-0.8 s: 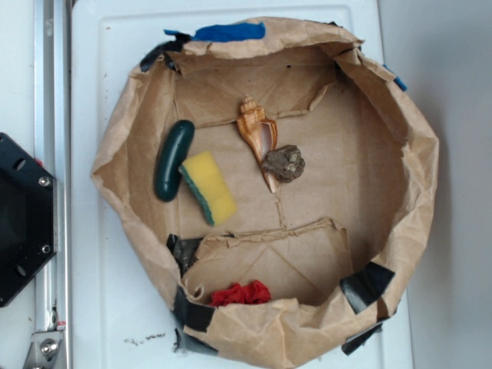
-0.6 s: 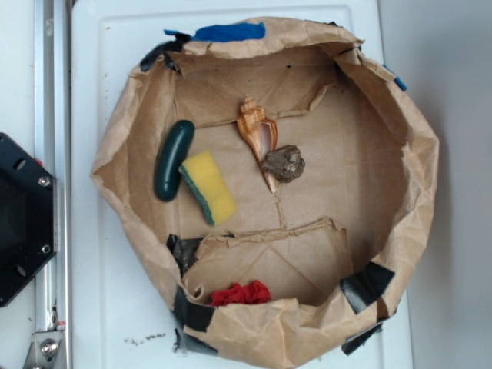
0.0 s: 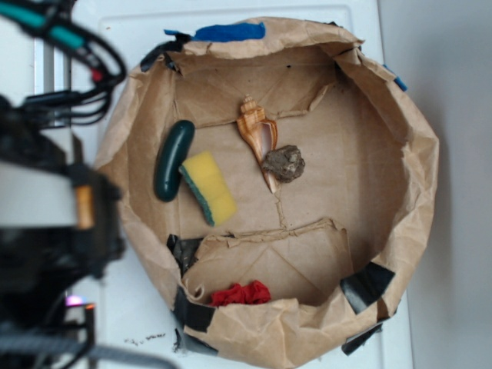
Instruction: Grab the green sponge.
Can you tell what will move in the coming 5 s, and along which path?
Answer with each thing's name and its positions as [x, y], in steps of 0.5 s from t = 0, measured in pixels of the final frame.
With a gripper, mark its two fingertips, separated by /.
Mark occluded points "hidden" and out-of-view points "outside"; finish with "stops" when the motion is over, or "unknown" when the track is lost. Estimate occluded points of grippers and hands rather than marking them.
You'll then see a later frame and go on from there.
brown rock: [284, 163] [284, 163] [284, 163] [284, 163] [284, 163] [284, 163] [284, 163] hidden hidden hidden [300, 159]
black robot gripper: [38, 281]/[35, 169] [138, 242]/[172, 143] [155, 219]/[213, 136] [168, 210]/[240, 139] [196, 195]/[268, 143] [208, 194]/[277, 152] [208, 196]/[277, 155] [202, 203]/[270, 163] [196, 210]/[264, 171] [189, 212]/[255, 178] [188, 208]/[250, 177]

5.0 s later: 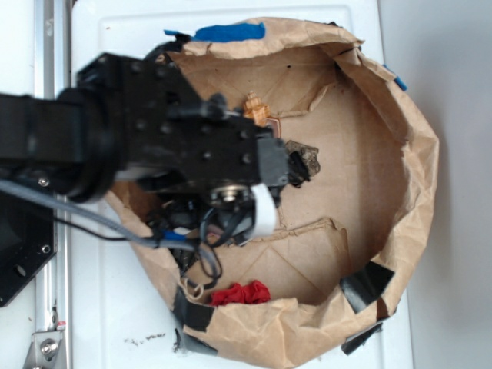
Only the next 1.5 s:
black robot gripper: [188, 208]/[250, 177] [192, 200]/[231, 181] [203, 194]/[240, 181] [214, 186]/[237, 163]

